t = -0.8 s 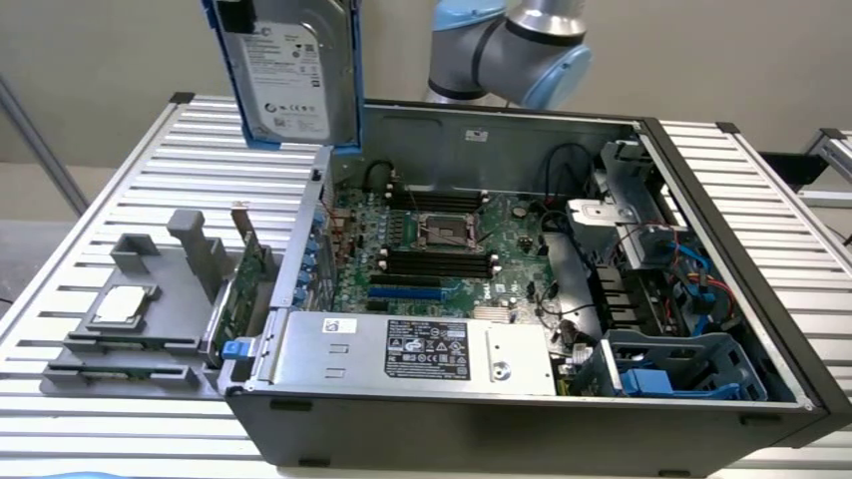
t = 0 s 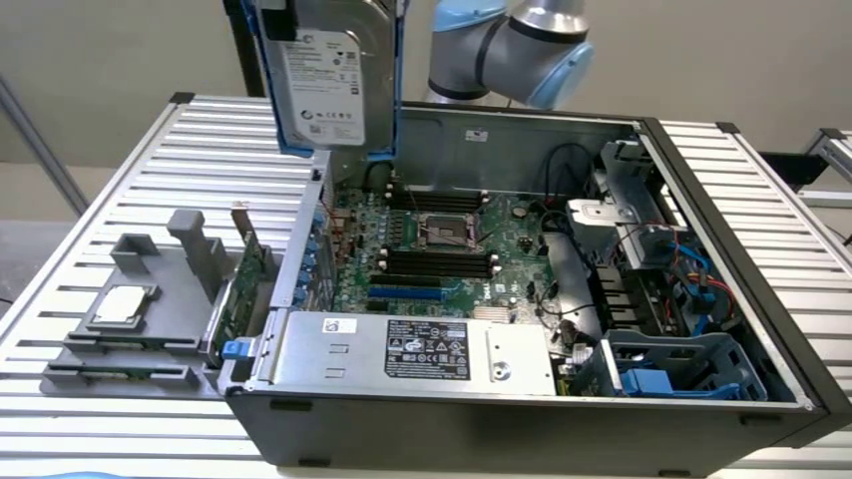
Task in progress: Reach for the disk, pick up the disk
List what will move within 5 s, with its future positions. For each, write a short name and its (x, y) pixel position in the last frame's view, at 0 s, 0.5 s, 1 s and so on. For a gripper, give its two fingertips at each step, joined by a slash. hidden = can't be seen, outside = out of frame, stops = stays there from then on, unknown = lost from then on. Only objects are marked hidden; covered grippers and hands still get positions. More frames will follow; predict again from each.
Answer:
hard disk in blue caddy: (334, 67) (360, 74) (385, 81) (414, 89) (442, 97) (472, 105) (502, 114) (534, 124) (565, 133) (596, 143) (630, 153)
gripper: (289, 20)/(284, 35) (316, 25)/(311, 41) (344, 31)/(341, 47) (372, 38)/(369, 55) (399, 46)/(398, 63) (428, 53)/(428, 71) (457, 61)/(459, 80) (487, 70)/(490, 90) (518, 80)/(523, 100) (551, 89)/(558, 111) (586, 99)/(594, 122)

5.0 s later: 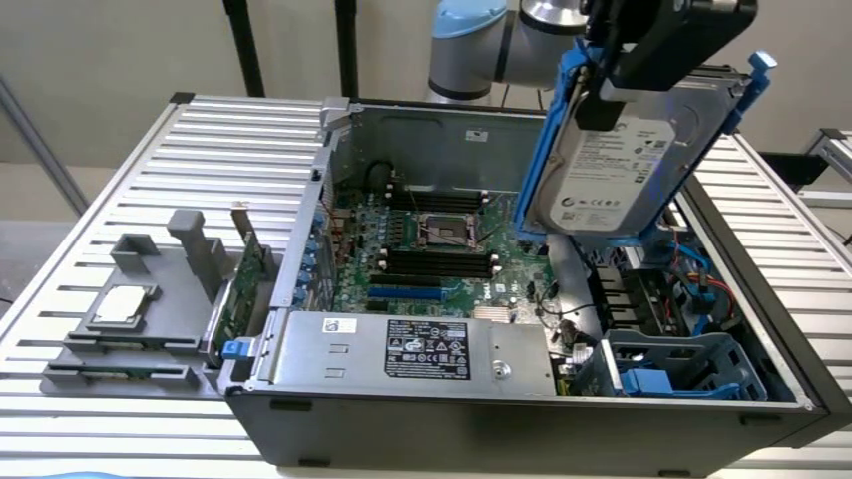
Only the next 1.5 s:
hard disk in blue caddy: (630, 153) (666, 164) (700, 175) (732, 186)
gripper: (586, 99)/(594, 122) (622, 110)/(633, 134) (661, 121)/(674, 146) (699, 132)/(714, 158)

